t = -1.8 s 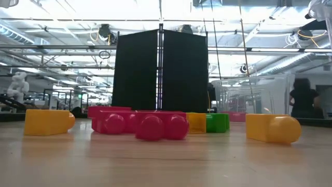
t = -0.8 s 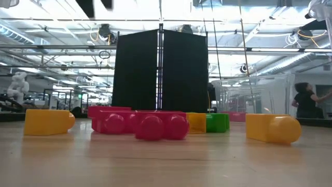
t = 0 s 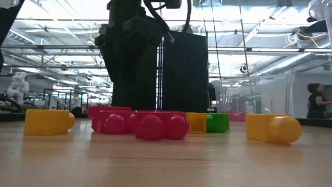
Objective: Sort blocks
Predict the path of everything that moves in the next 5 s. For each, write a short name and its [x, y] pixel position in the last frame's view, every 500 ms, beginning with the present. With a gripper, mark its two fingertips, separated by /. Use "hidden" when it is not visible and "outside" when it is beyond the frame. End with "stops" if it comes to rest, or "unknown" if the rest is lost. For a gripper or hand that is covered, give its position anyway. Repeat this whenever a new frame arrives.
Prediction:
red two-stud block: [109, 117] [109, 117] [107, 117] [103, 116] [103, 116] [103, 117] [103, 117] [99, 118] [96, 117] [119, 101] [203, 40]
red two-stud block: [116, 122] [116, 122] [116, 122] [109, 122] [106, 121] [103, 121] [100, 121] [94, 121] [72, 121] stops
yellow one-stud block: [49, 122] [49, 122] [49, 122] [49, 122] [49, 122] [49, 122] [49, 122] [44, 122] [25, 123] stops
robot's left gripper: [113, 81]/[123, 83] [102, 92]/[113, 94] [112, 102]/[123, 104] [108, 106]/[118, 110] [98, 104]/[105, 108] [100, 99]/[107, 102] [113, 101]/[121, 103] [101, 111]/[108, 116] [88, 122]/[92, 126] [106, 110]/[108, 111] [204, 45]/[207, 42]

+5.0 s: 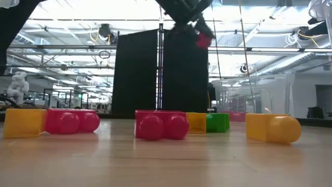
red two-stud block: [203, 40] [225, 38] [234, 47] [229, 50] [246, 87] [268, 115] [274, 118] [274, 118] [274, 118] [274, 118] hidden
robot's left gripper: [204, 45]/[207, 42] [227, 36]/[229, 33] [238, 45]/[241, 42] [231, 48]/[234, 46] [228, 52]/[236, 45] [220, 27]/[225, 21] [209, 30]/[207, 21] [206, 46]/[202, 35] [248, 50]/[238, 46] [270, 67]/[253, 74] [286, 99]/[269, 111]

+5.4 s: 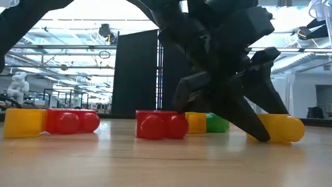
yellow one-stud block: [275, 128] [269, 123] [247, 90] [261, 2] hidden hidden hidden hidden hidden hidden hidden
robot's left gripper: [287, 121]/[269, 134] [273, 128]/[268, 132] [248, 90]/[247, 91] [263, 1]/outside outside outside outside outside [187, 25]/[205, 15] [182, 59]/[204, 52] [186, 93]/[209, 89]

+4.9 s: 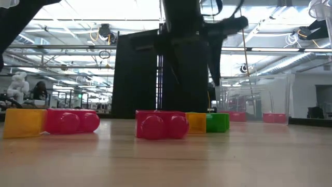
yellow one-stud block: [194, 123] [194, 123] [196, 123] [190, 123] [190, 123] [188, 123] [188, 123] [209, 110] [254, 64] hidden hidden
red two-stud block: [165, 121] [165, 121] [155, 103] [151, 120] stops
robot's left gripper: [184, 86]/[207, 81] [178, 104]/[202, 101] [181, 115]/[205, 112] [170, 116]/[194, 115] [168, 115]/[191, 115] [167, 125]/[191, 125] [178, 130]/[185, 130] [198, 116]/[206, 116] [262, 60]/[269, 55] outside outside
robot's right gripper: [309, 30]/[307, 38] [310, 32]/[309, 41] [313, 35]/[311, 43] [315, 38]/[313, 45] stops

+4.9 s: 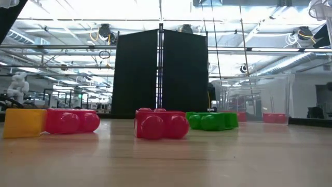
red two-stud block: [72, 121] [72, 121] [72, 121] [72, 121] [72, 121] [72, 121] [72, 121] [72, 121] [72, 121] [72, 121] [91, 120]
yellow one-stud block: [25, 123] [25, 123] [25, 123] [25, 123] [25, 123] [25, 123] [25, 123] [25, 123] [25, 123] [25, 123] [78, 124]
robot's left gripper: outside outside outside outside [128, 22]/[136, 16] [77, 44]/[77, 44] [37, 62]/[37, 62] [14, 69]/[14, 69] [24, 82]/[24, 82] [15, 91]/[15, 91] [18, 120]/[18, 120]

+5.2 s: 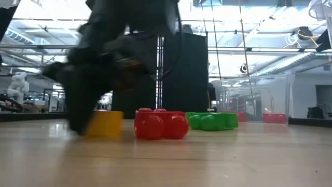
red two-stud block: [101, 120] [106, 120] [112, 120] [116, 121] stops
yellow one-stud block: [103, 125] [118, 124] [132, 122] [144, 122] [143, 122] [142, 122] hidden hidden hidden hidden hidden
red two-stud block: [151, 120] [151, 120] [151, 120] [152, 120] [153, 120] [154, 120] [162, 120] stops
robot's left gripper: [61, 128]/[61, 128] [156, 98]/[156, 98] [161, 92]/[166, 89] [139, 98]/[147, 96] [142, 98]/[152, 96] [136, 112]/[149, 115] [144, 127]/[154, 130] [148, 123]/[151, 124] [216, 46]/[221, 43] outside outside

